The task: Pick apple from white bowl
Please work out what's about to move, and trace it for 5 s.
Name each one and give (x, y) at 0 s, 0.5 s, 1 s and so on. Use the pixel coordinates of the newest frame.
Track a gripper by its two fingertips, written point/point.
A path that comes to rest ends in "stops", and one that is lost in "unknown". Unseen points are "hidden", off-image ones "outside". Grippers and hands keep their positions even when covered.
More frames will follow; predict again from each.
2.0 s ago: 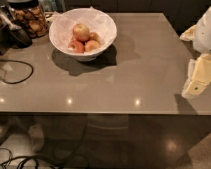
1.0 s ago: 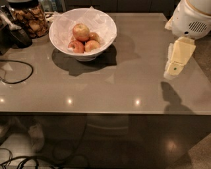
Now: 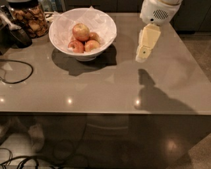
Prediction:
robot gripper with cream fingers: (140, 60)/(141, 17) (130, 58)/(139, 17) (124, 55)/(134, 16) (119, 53)/(129, 15) (112, 49)/(121, 12) (105, 45)/(114, 9) (99, 43)/(111, 10) (95, 41)/(107, 9) (90, 39)/(103, 9) (87, 40)/(99, 9) (83, 39)/(94, 9)

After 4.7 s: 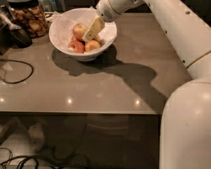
robot gripper with cream fingers: (85, 40)/(97, 9) (82, 39)/(93, 9) (82, 39)/(92, 10) (82, 40)/(93, 12) (82, 41)/(93, 14) (81, 43)/(91, 16) (79, 44)/(89, 17) (78, 44)/(87, 19) (78, 42)/(86, 23) (78, 41)/(84, 26) (79, 40)/(84, 27)

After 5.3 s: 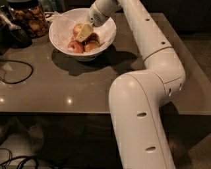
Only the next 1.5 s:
red-yellow apple: (82, 32) (75, 24) (68, 16) (63, 11)
robot gripper with cream fingers: (79, 41)/(84, 27) (71, 33)/(77, 19) (64, 25)/(71, 10) (59, 20)/(67, 5)

